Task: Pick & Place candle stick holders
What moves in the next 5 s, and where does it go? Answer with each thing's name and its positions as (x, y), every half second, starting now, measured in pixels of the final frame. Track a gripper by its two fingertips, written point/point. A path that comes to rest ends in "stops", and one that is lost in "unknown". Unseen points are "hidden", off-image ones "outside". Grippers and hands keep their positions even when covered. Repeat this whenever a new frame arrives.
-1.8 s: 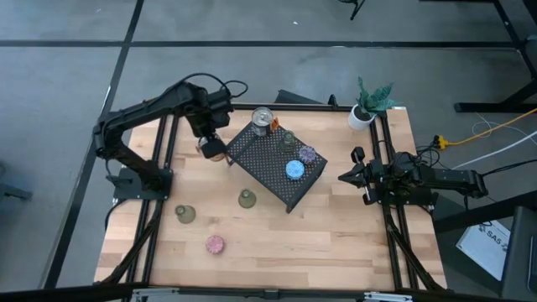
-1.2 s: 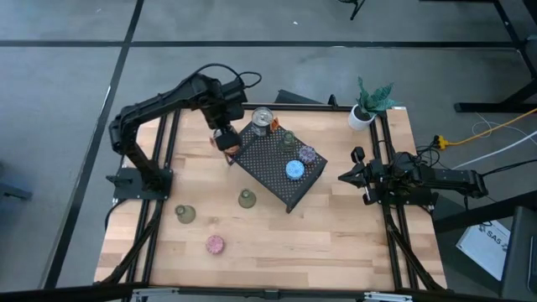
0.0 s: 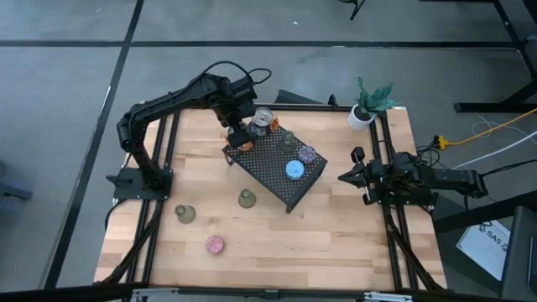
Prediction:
robot's left gripper: (239, 124)/(244, 141) (238, 125)/(243, 142) (239, 124)/(244, 141) (240, 123)/(246, 142) (238, 123)/(244, 142) (230, 122)/(234, 136) (231, 126)/(233, 132) (226, 134)/(226, 134) (227, 150)/(227, 150) (225, 170)/(224, 171) (226, 181)/(226, 182)

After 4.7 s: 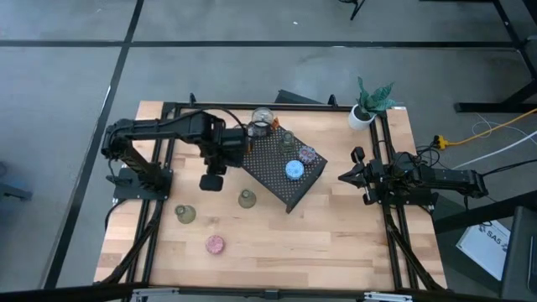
robot's left gripper: (224, 173)/(224, 174) (224, 188)/(224, 188) (208, 204)/(207, 205) (185, 216)/(184, 217) (178, 222)/(175, 225) (183, 216)/(174, 224) (186, 209)/(173, 224) (189, 206)/(176, 222) stops

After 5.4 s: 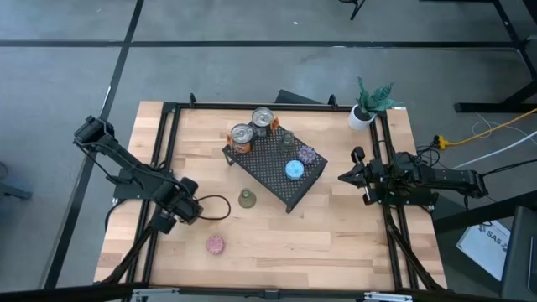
green glass candlestick holder: (185, 214) (185, 214) (185, 214) (185, 214) (186, 215) (196, 216) (213, 204) (231, 192) (245, 181) (254, 171) (262, 160)
robot's left gripper: (187, 203)/(176, 219) (186, 205)/(178, 218) (186, 207)/(178, 217) (184, 209)/(178, 217) (184, 210)/(178, 219) (192, 209)/(188, 218) (207, 199)/(204, 209) (224, 186)/(223, 196) (243, 170)/(242, 180) (255, 158)/(255, 167) (255, 153)/(256, 162)

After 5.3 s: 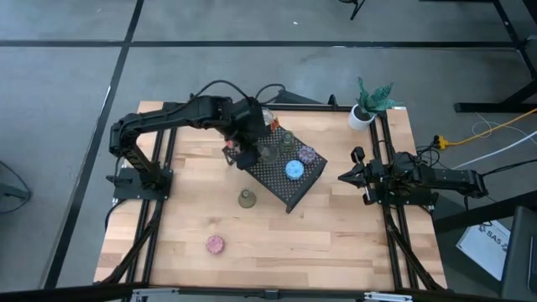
robot's left gripper: (260, 147)/(260, 156) (261, 145)/(262, 154) (264, 152)/(265, 161) (261, 150)/(262, 159) (261, 151)/(262, 160) (260, 150)/(261, 160) (260, 147)/(261, 159) (260, 149)/(261, 163) (255, 152)/(256, 166) (256, 162)/(256, 170) (259, 166)/(258, 166)

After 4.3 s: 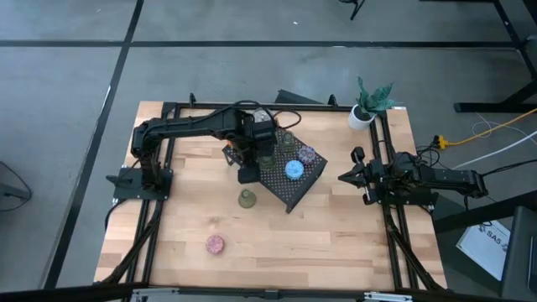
robot's left gripper: (256, 160)/(255, 171) (259, 164)/(258, 167) (259, 165)/(259, 165) (265, 158)/(265, 158) (270, 156)/(269, 156) (271, 157)/(271, 157) (284, 153)/(284, 153) (297, 131)/(297, 131) (293, 136)/(293, 136) (290, 134)/(290, 134) (289, 132)/(289, 132)

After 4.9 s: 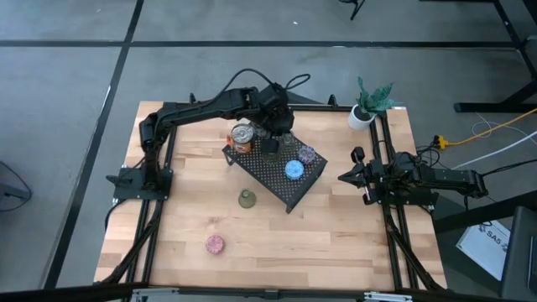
robot's left gripper: (289, 132)/(289, 132) (289, 130)/(289, 130) (289, 130)/(289, 130) (287, 125)/(287, 125) (275, 142)/(275, 142) (273, 148)/(273, 148) (273, 148)/(273, 148) (276, 147)/(276, 147) (276, 144)/(276, 144) stops

